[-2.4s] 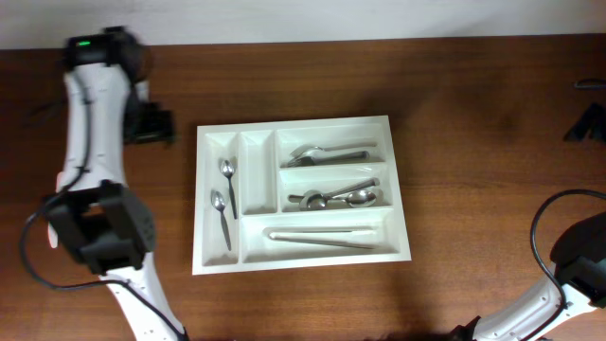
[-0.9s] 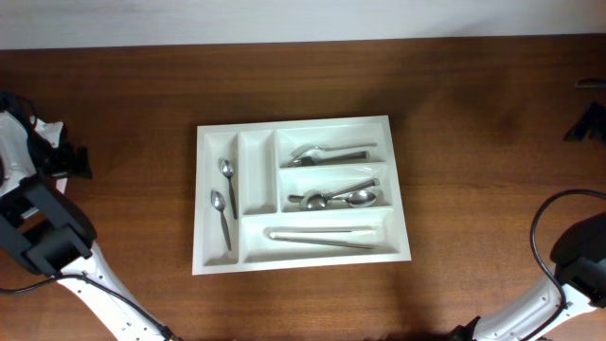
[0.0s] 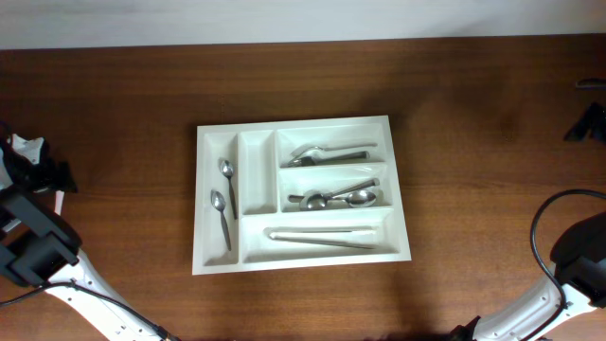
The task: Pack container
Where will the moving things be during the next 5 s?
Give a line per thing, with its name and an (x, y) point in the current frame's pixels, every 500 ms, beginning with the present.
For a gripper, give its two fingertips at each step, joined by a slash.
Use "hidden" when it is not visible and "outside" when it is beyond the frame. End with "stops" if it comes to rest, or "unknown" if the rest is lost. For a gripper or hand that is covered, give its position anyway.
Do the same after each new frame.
pale pink plastic knife: (57, 210) (57, 210) (57, 210) (57, 210) (58, 210) (69, 203) (84, 165) (164, 129) (253, 137) (261, 160) (259, 176)
robot's left gripper: (31, 201)/(71, 189) (38, 204)/(78, 195) (41, 199)/(82, 193) (46, 202)/(84, 194) (53, 202)/(78, 196) (63, 199)/(67, 199) (71, 174)/(75, 173) (173, 106)/(176, 105) (267, 115)/(271, 115) (262, 149)/(266, 149) (256, 161)/(266, 159)

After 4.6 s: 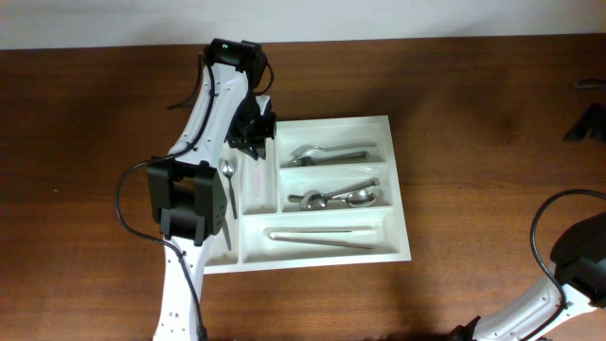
robot's left gripper: (260, 155)/(264, 155) (252, 159)/(270, 157) (220, 111)/(258, 107) (158, 80)/(220, 85) (145, 227)/(211, 236) (138, 303)/(204, 315) (150, 259)/(215, 285) (170, 213)/(225, 234) (163, 214)/(218, 228) (159, 213)/(212, 221) (158, 213)/(211, 221)

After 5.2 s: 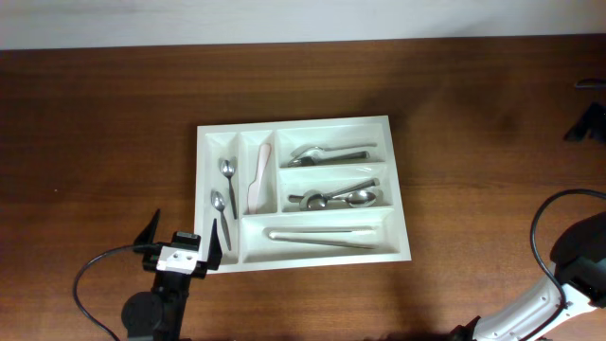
robot's right gripper: (567, 137)/outside (567, 137)/outside (569, 134)/outside outside (552, 62)/outside (515, 188)/(588, 190) (487, 209)/(555, 204) (468, 199)/(531, 195) (441, 197)/(495, 194) (426, 206)/(475, 205) (426, 208)/(476, 206)

